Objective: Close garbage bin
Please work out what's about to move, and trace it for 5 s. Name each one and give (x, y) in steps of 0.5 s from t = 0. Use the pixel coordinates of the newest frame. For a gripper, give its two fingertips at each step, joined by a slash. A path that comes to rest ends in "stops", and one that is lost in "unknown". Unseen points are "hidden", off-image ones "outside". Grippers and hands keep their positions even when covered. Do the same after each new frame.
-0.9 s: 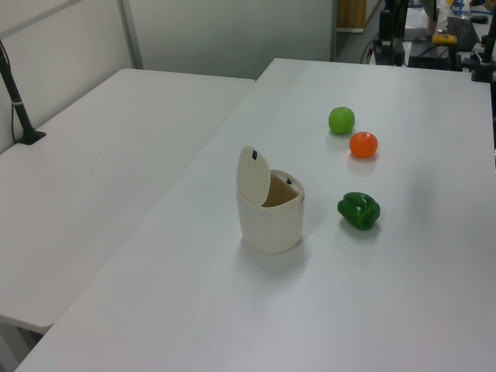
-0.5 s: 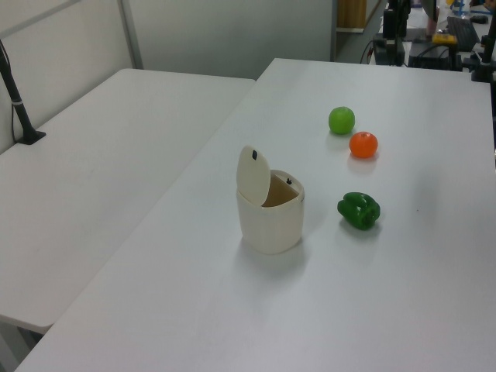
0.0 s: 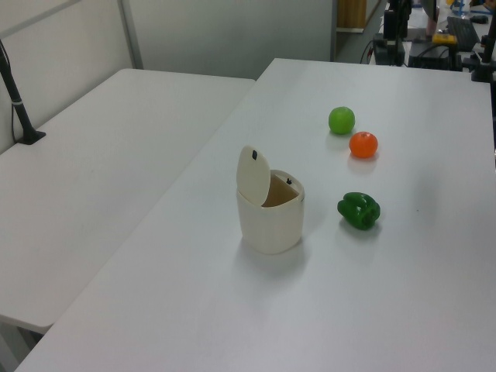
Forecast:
gripper: (402, 37)/(392, 54) (400, 39)/(390, 55) (393, 50)/(390, 54) (374, 59)/(374, 59) (321, 86)/(321, 86) (278, 92)/(277, 92) (245, 121)/(245, 121) (232, 148)/(232, 148) (239, 154)/(239, 154) (254, 158)/(254, 158) (264, 162)/(264, 162)

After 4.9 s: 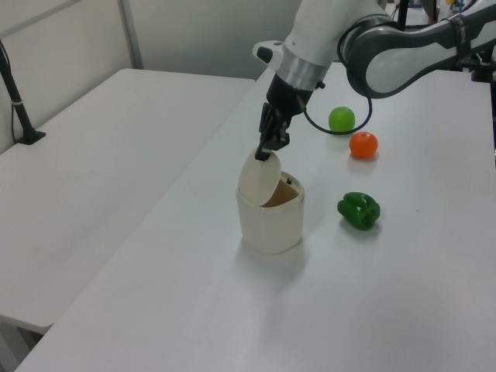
gripper: (258, 158)/(258, 158) (271, 167)/(271, 168) (276, 178)/(276, 178) (278, 182)/(278, 182) (279, 182)/(279, 182) (279, 182)/(279, 182) (282, 179)/(282, 179) (309, 129)/(309, 129) (360, 71)/(360, 71) (377, 57)/(371, 66) unknown

